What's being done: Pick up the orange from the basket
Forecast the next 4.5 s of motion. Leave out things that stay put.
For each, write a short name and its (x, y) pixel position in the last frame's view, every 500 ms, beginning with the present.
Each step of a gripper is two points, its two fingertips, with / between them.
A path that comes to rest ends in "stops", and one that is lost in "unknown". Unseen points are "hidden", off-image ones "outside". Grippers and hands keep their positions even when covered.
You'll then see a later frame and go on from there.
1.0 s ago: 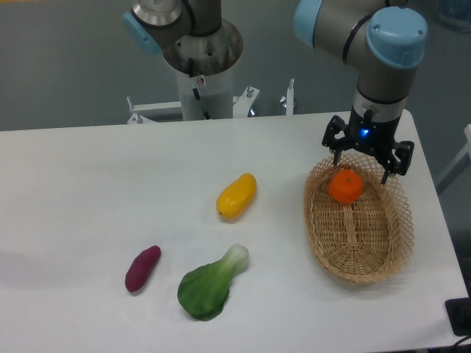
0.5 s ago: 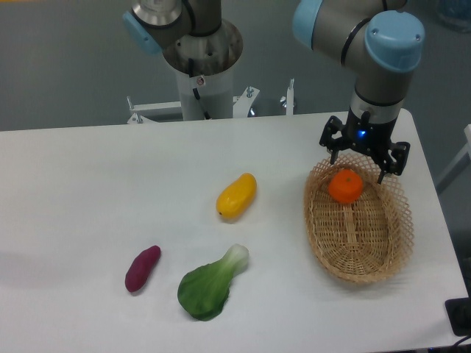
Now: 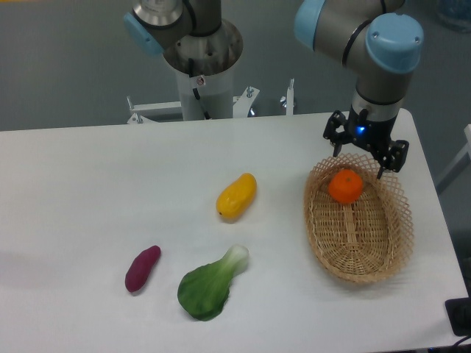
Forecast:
orange fruit: (346, 186) (346, 186) (346, 186) (346, 186) (346, 186) (346, 187) (350, 186) (366, 185) (355, 194) (333, 185)
gripper: (375, 175)/(336, 154) (398, 155)/(355, 147) (391, 169)/(351, 166) (377, 179)/(340, 176) (370, 183)/(333, 180) (367, 188)/(330, 184) (366, 189)/(335, 186) (376, 188)/(349, 185) (379, 199)/(346, 194) (342, 201)/(310, 190)

